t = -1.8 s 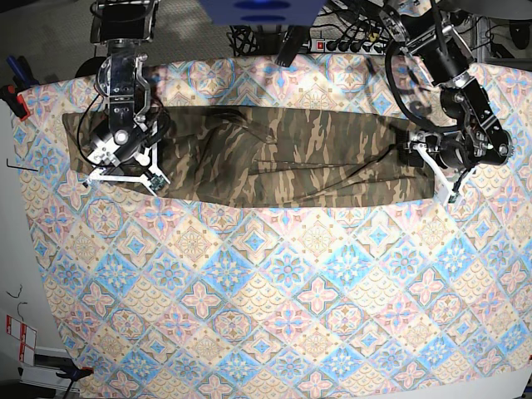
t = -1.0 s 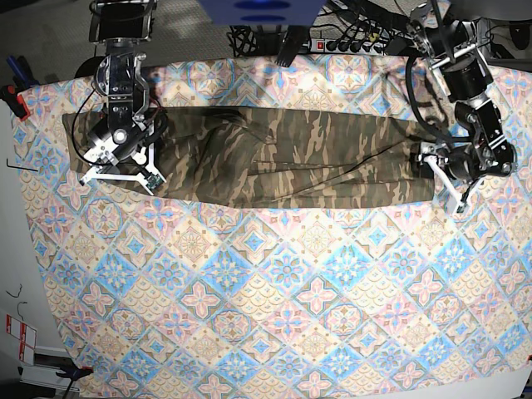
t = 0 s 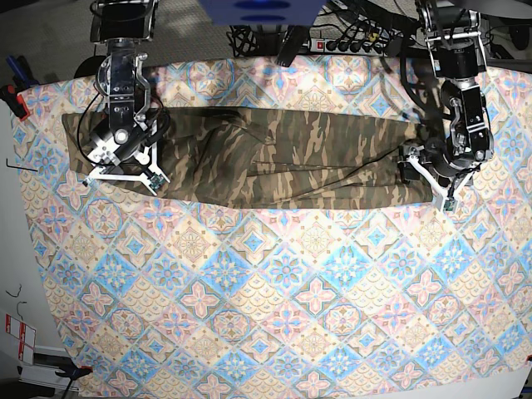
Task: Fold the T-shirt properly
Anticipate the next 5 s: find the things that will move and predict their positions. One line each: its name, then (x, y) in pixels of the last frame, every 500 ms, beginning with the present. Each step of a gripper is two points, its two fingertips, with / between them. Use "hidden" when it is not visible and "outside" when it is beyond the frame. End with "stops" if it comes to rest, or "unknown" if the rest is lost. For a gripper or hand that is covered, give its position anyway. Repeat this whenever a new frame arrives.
camouflage T-shirt: (248, 156) (188, 138) (180, 132) (223, 143) (291, 170) (279, 176) (247, 171) (238, 169) stops
robot's left gripper: (394, 154)/(365, 148) (297, 142)/(282, 135) (272, 109)/(268, 106) (377, 158)/(373, 157) (438, 206)/(435, 205) (420, 215)/(417, 214) (334, 231)/(330, 229) (263, 210)/(259, 207) (244, 189)/(239, 182) (200, 211)/(183, 183) (276, 211)/(275, 210)
robot's right gripper: (129, 141)/(112, 155) (129, 141)/(113, 155) (126, 140)/(110, 155) (129, 141)/(113, 156) (127, 141)/(110, 156) (127, 155)/(110, 169) (127, 150)/(110, 165) (127, 150)/(110, 164) (127, 150)/(110, 164) (129, 143)/(113, 158) (117, 143)/(99, 156)

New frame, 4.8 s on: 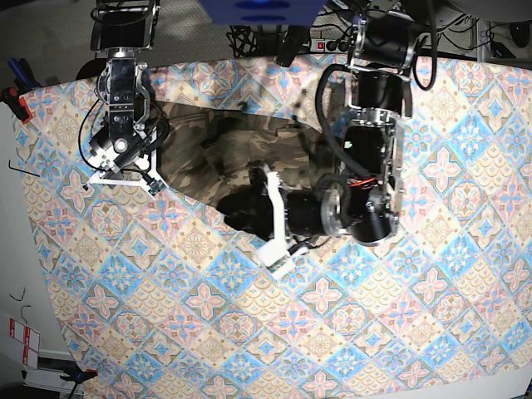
camouflage T-shirt: (238, 166) (238, 166) (238, 166) (238, 166) (238, 166) (238, 166) (238, 166) (239, 162) (225, 159) (199, 163) (214, 169)
robot's left gripper: (231, 215)/(224, 204) (332, 186)/(331, 186) (368, 185)/(367, 185) (361, 185)/(361, 185) (361, 182)/(361, 182) (361, 182)/(360, 181) (367, 176)/(366, 175) (367, 175)/(366, 174) (365, 171)/(364, 171) (351, 157)/(350, 156) (306, 156)/(305, 155)
robot's right gripper: (129, 144)/(112, 158) (115, 147)/(97, 159) (107, 136)/(87, 142) (115, 133)/(91, 138) (107, 127)/(80, 119) (139, 133)/(117, 123) (162, 144)/(139, 138) (182, 127)/(165, 126) (139, 130)/(136, 130) (114, 168)/(111, 168) (143, 177)/(140, 178)

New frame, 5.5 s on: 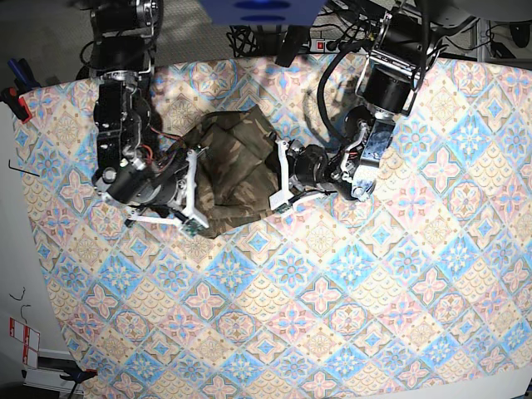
camouflage T-shirt: (226, 173) (237, 171) (246, 169) (254, 171) (281, 179) (283, 178) (283, 178) (283, 178) (285, 182) stops
robot's left gripper: (277, 153)/(276, 153) (270, 156)/(270, 156) (313, 176)/(313, 176) (358, 177)/(358, 177) (358, 177)/(358, 177) (405, 178)/(405, 178) (406, 179)/(406, 179) (383, 173)/(383, 173) (336, 183)/(335, 183) (327, 177)/(327, 177) (307, 197)/(307, 197)
robot's right gripper: (185, 184)/(183, 187) (246, 160)/(245, 164) (237, 150)/(236, 154) (253, 136)/(247, 164) (314, 168)/(308, 197) (332, 175)/(325, 203) (329, 262)/(313, 279) (249, 194)/(245, 198) (272, 161)/(271, 163) (240, 217)/(237, 220) (221, 207)/(218, 209)

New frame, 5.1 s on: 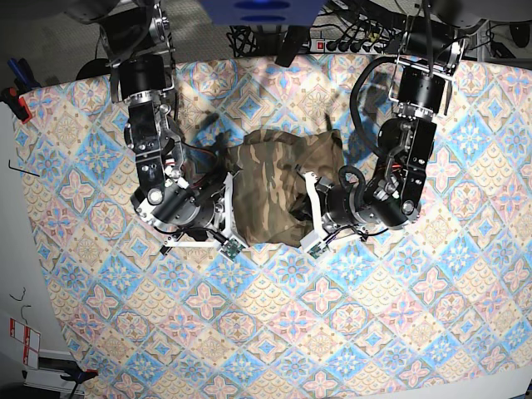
camouflage T-shirt: (283, 186) (283, 187) (282, 186) (278, 183) (260, 179) (253, 183) stops
robot's left gripper: (305, 205)/(304, 205) (309, 142)/(308, 142) (307, 131)/(307, 131) (306, 131)/(306, 130) (299, 148)/(299, 148) (305, 187)/(305, 187) (287, 204)/(287, 204) (299, 213)/(299, 213) (349, 204)/(349, 204) (386, 180)/(386, 180) (387, 141)/(387, 141)
robot's right gripper: (218, 211)/(216, 214) (226, 224)/(224, 226) (249, 245)/(247, 248) (262, 219)/(260, 221) (229, 200)/(227, 203) (194, 182)/(192, 185) (203, 164)/(201, 167) (169, 194)/(167, 196) (127, 187)/(124, 189) (128, 143)/(125, 144) (121, 100)/(118, 101)

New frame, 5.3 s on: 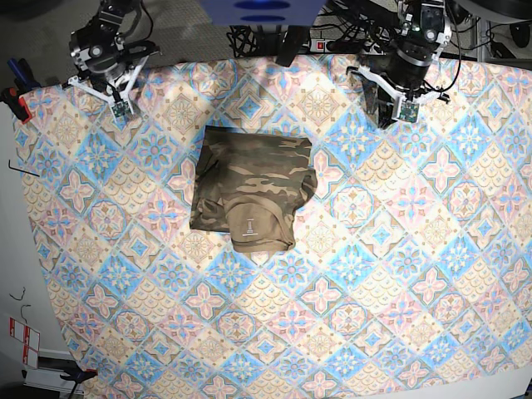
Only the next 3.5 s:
robot's left gripper: (386, 123)/(386, 123) (385, 83)/(385, 83) (385, 32)/(385, 32) (373, 7)/(372, 7) (373, 3)/(373, 3) (369, 13)/(369, 13) (373, 25)/(373, 25) (376, 30)/(376, 30)
robot's right gripper: (118, 76)/(114, 77) (125, 35)/(121, 36) (124, 23)/(121, 24) (155, 15)/(152, 15) (180, 16)/(178, 16) (200, 25)/(197, 25) (195, 32)/(192, 32) (220, 28)/(218, 28)

